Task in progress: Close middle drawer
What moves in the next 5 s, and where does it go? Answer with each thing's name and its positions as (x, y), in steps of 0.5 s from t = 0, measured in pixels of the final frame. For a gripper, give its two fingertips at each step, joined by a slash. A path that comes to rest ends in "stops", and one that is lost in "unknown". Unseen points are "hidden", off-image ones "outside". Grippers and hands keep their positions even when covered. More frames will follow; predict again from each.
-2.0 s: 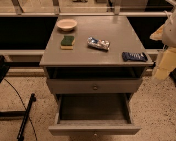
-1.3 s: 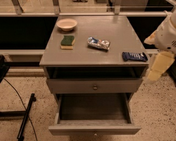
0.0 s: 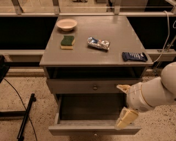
robot gripper: (117, 86)/(116, 129) (115, 92)/(112, 132) (115, 94)/(110, 132) (116, 95)/(111, 131) (116, 100)/(112, 133) (114, 106)/(113, 137) (113, 113)/(114, 140) (112, 120)/(111, 133) (112, 123)/(111, 129) (113, 125)/(112, 129) (113, 127)/(113, 129)

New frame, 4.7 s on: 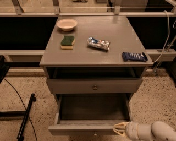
grey wooden drawer with knob: (94, 113) (94, 113) (94, 113) (94, 113) (94, 108) (94, 107) (94, 101) (94, 97) (94, 96) (94, 95) (94, 94)
robot gripper: (114, 126)/(113, 129) (113, 127)/(113, 130) (112, 128)/(111, 131) (111, 129)/(110, 131) (109, 127)/(109, 129) (107, 123)/(107, 125) (106, 118)/(106, 120) (105, 113)/(105, 115) (105, 111)/(104, 113) (104, 110)/(104, 112) (103, 110)/(103, 111)

